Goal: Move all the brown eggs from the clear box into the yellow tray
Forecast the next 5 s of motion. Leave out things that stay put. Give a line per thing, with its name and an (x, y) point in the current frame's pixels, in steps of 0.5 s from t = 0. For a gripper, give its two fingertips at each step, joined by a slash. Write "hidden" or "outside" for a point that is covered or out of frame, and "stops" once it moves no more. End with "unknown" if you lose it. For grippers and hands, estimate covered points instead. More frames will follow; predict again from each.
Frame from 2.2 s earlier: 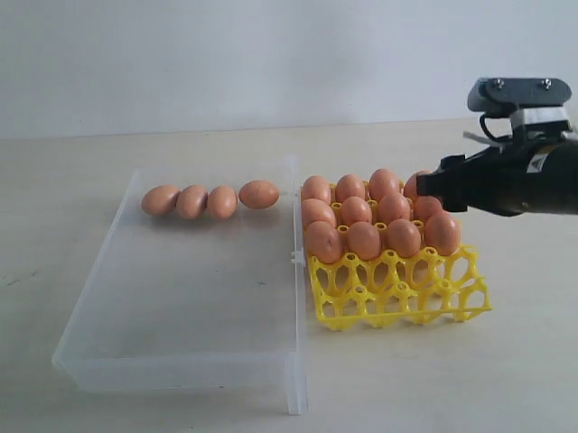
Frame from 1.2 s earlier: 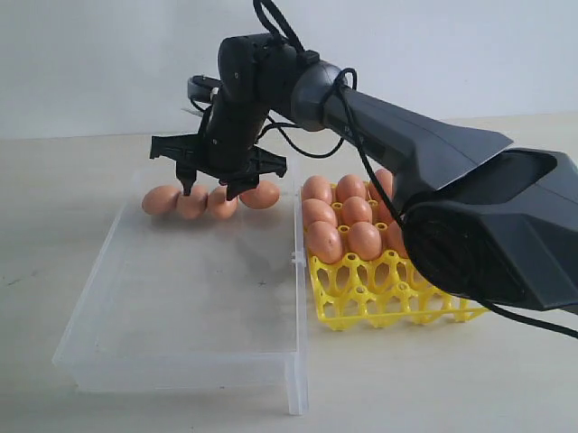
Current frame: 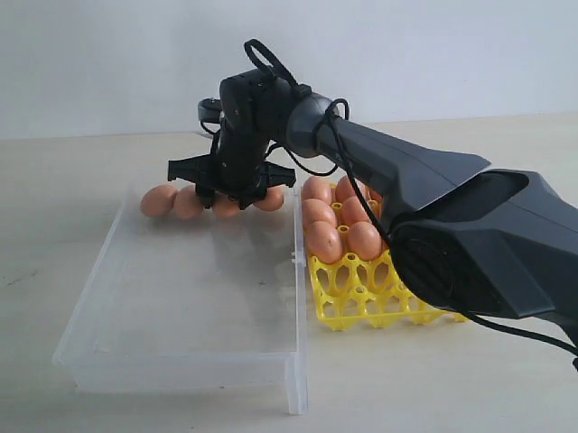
brown egg: (226, 202) (187, 161) (236, 164) (323, 199) (336, 226) (340, 244) (332, 248) hidden (335, 270) stops
brown egg: (267, 197) (242, 203) (220, 206) stops
robot's right gripper: (210, 203)/(244, 205) (155, 149)/(193, 143) (177, 136)/(219, 124) (322, 249)/(361, 232) (326, 253)/(363, 241) (319, 258)/(356, 246) (310, 259)/(346, 247) (304, 261)/(351, 246) (283, 169)/(331, 165) (195, 188)/(243, 196) (206, 185)/(248, 199)

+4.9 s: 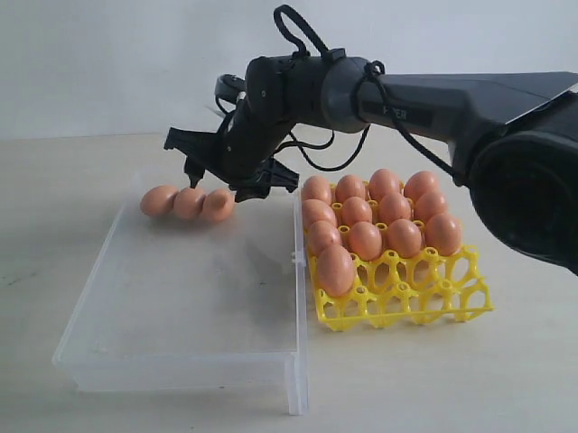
brown egg: (218, 205) (218, 205) (238, 208) (306, 206) (374, 204) (394, 238) (380, 257) (373, 258) (376, 268) stops
robot's right gripper: (196, 182)/(239, 197) (209, 192)/(250, 204) (203, 200)/(238, 211) (204, 166)/(240, 165) (332, 184)/(372, 171) (373, 248)/(413, 237) (361, 264)/(399, 255) (350, 264)/(386, 255) (353, 239)/(400, 231) (273, 179)/(323, 170) (171, 184)/(213, 201)

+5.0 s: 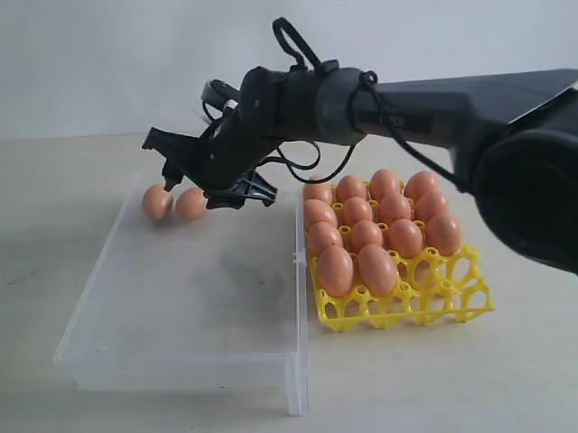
brown egg: (192, 203) (191, 203) (190, 203) (231, 182) (347, 179) (433, 234) (422, 250) hidden (418, 265) (418, 265) hidden
robot's right gripper: (170, 184)/(211, 202) (179, 178)/(214, 201) (181, 189)/(215, 209) (168, 182)/(203, 176) (356, 198)/(399, 189) (418, 242)/(460, 241) (394, 254)/(433, 253) (390, 257)/(439, 256) (390, 166)/(446, 162) (183, 196)/(233, 190) (129, 192)/(176, 196)

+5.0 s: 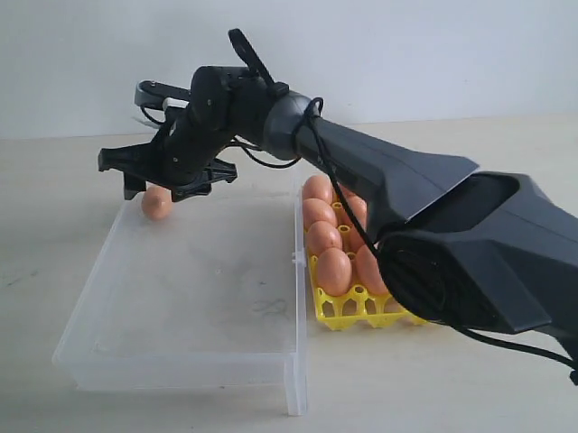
brown egg: (157, 202) (157, 202) (157, 202) (156, 204) (166, 179) (158, 148) (296, 184) (433, 221) (467, 240) (460, 238) (466, 242)
robot's right gripper: (129, 192)/(176, 196) (148, 190)/(191, 195) (146, 196)/(187, 202) (144, 197)/(179, 203) (151, 175)/(185, 172) (140, 144)/(178, 141) (219, 144)/(259, 132) (408, 233)/(452, 220) (446, 247)/(489, 241) (438, 245)/(479, 239) (445, 247)/(487, 242)

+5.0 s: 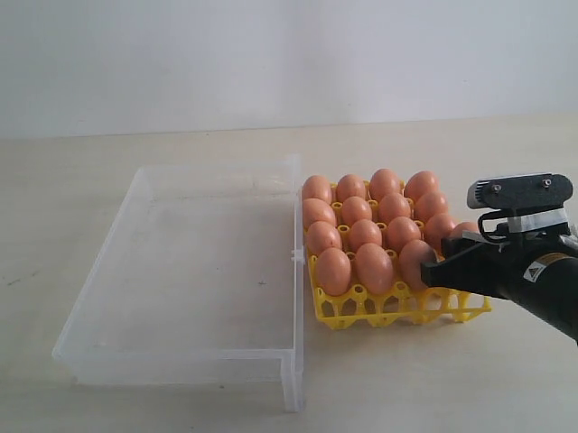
brown egg: (466, 242) (462, 254) hidden hidden (461, 262) stops
robot's right gripper: (445, 247)/(487, 242) (443, 260)/(484, 254) (438, 255)/(493, 248) (458, 201)/(522, 194) outside outside outside outside outside stops

